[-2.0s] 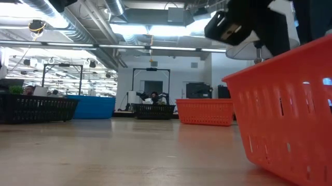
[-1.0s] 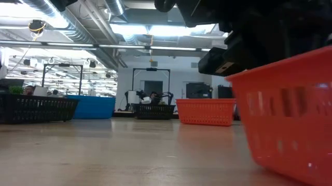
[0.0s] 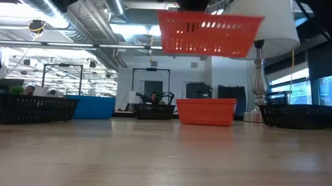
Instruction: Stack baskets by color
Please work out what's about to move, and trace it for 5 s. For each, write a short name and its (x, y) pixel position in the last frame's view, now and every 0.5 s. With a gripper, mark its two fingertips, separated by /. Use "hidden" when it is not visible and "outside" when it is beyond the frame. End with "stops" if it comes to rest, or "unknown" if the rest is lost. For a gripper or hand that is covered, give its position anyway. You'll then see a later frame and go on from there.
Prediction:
red plastic basket: (209, 34) (196, 67) (204, 86) (200, 90) (199, 91) (199, 93) (199, 100) (200, 108) stops
robot's left gripper: (66, 11)/(66, 11) (69, 12)/(69, 12) (73, 13)/(73, 13) (74, 13)/(74, 13) (74, 13)/(74, 13) (74, 13)/(74, 13) (74, 13)/(74, 13) (74, 13)/(74, 13) (101, 16)/(101, 16) (109, 21)/(109, 21) (132, 30)/(134, 29)
robot's right gripper: (191, 40)/(191, 40) (188, 64)/(188, 64) (205, 86)/(205, 86) (200, 88)/(200, 88) (197, 88)/(197, 88) (197, 88)/(197, 88) (196, 87)/(198, 88) (201, 81)/(203, 82) (195, 41)/(196, 44) (208, 13)/(208, 17) (245, 29)/(247, 33)

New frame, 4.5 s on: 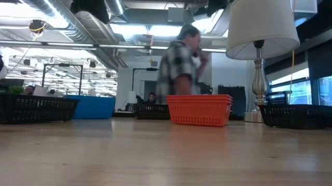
black plastic basket: (154, 112) (154, 112) (154, 112) (154, 112) (154, 112) (154, 112) (153, 112) (150, 107) (133, 92) (99, 67) (68, 55)
robot's left gripper: (109, 21)/(109, 21) (132, 30)/(134, 29) (155, 65)/(156, 66) (148, 91)/(149, 92) (145, 95)/(145, 96) (143, 97)/(143, 98) (141, 108)/(140, 109) (137, 112)/(136, 112) (131, 88)/(131, 88) (103, 59)/(103, 59) (68, 51)/(68, 51)
robot's right gripper: (208, 13)/(208, 17) (245, 29)/(247, 33) (254, 30)/(255, 34) (251, 27)/(252, 32) (248, 26)/(249, 31) stops

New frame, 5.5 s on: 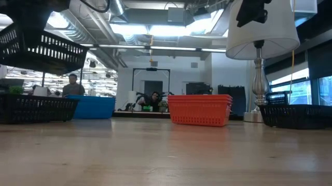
black plastic basket: (39, 50) (36, 60) (33, 74) (35, 83) (37, 96) (43, 95) (49, 96) (54, 100) (56, 105) stops
black plastic basket: (34, 109) (34, 109) (34, 109) (35, 109) (39, 110) (45, 110) (51, 109) (54, 109) stops
robot's left gripper: (36, 48)/(36, 48) (30, 63)/(30, 63) (21, 74)/(21, 74) (23, 82)/(23, 82) (16, 98)/(16, 98) (26, 99)/(26, 99) (33, 101)/(34, 101) (39, 94)/(40, 94) (54, 61)/(56, 59) (74, 32)/(75, 29) (75, 30)/(77, 27)
robot's right gripper: (237, 21)/(238, 26) (237, 21)/(238, 26) (237, 21)/(238, 26) (237, 21)/(238, 26) (237, 21)/(238, 26) (238, 20)/(238, 26) (237, 20)/(238, 26) (237, 20)/(238, 26) (245, 22)/(244, 27) (270, 64)/(263, 66) (270, 102)/(265, 100)

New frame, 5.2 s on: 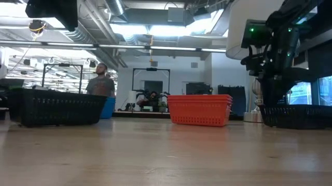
black plastic basket: (298, 117) (300, 117) (281, 100) (248, 71) (219, 53) (206, 49) (201, 43) stops
robot's left gripper: (75, 30)/(77, 27) (75, 30)/(77, 27) (75, 30)/(77, 27) (76, 30)/(78, 27) (119, 4)/(120, 2) (148, 20)/(150, 21) (154, 21)/(154, 21) (162, 14)/(165, 14) (174, 20)/(176, 19) (173, 16)/(176, 17) (171, 22)/(174, 22)
robot's right gripper: (271, 105)/(266, 104) (269, 113)/(264, 111) (271, 115)/(271, 115) (241, 73)/(241, 74) (217, 45)/(217, 45) (199, 38)/(199, 38) (196, 32)/(196, 32) stops

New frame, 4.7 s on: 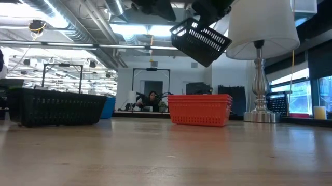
black plastic basket: (200, 41) (200, 41) (202, 43) (199, 42) (197, 43) (181, 39) (143, 39) (118, 40) (97, 43) (52, 40) (30, 50)
robot's left gripper: (171, 17)/(173, 18) (173, 22)/(175, 22) (176, 30)/(179, 31) (173, 33)/(174, 33) (172, 33)/(172, 33) (158, 28)/(158, 28) (124, 27)/(124, 27) (73, 33)/(73, 33) (72, 35)/(72, 35) (46, 39)/(46, 39) (43, 40)/(43, 40)
robot's right gripper: (196, 32)/(196, 32) (196, 32)/(196, 32) (196, 32)/(196, 32) (196, 32)/(196, 32) (193, 33)/(195, 33) (195, 16)/(198, 16) outside stops

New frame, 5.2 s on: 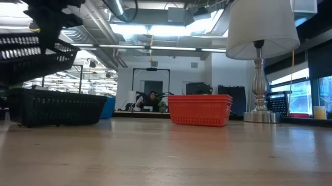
black plastic basket: (56, 105) (56, 105) (56, 105) (50, 106) (48, 106) stops
black plastic basket: (56, 110) (56, 110) (56, 110) (50, 110) (48, 110) stops
black plastic basket: (31, 58) (44, 65) (50, 72) (48, 84) (48, 94) (48, 102) stops
robot's left gripper: (52, 45)/(52, 45) (73, 53)/(73, 53) (81, 64)/(81, 64) (85, 75)/(84, 75) (87, 83)/(83, 83) (74, 73)/(74, 73) (90, 22)/(90, 22) outside outside outside (71, 2)/(71, 2)
robot's right gripper: outside outside (205, 0)/(208, 1) (205, 0)/(208, 1) (205, 1)/(208, 1) (205, 0)/(208, 1) outside outside outside outside (279, 3)/(279, 3)

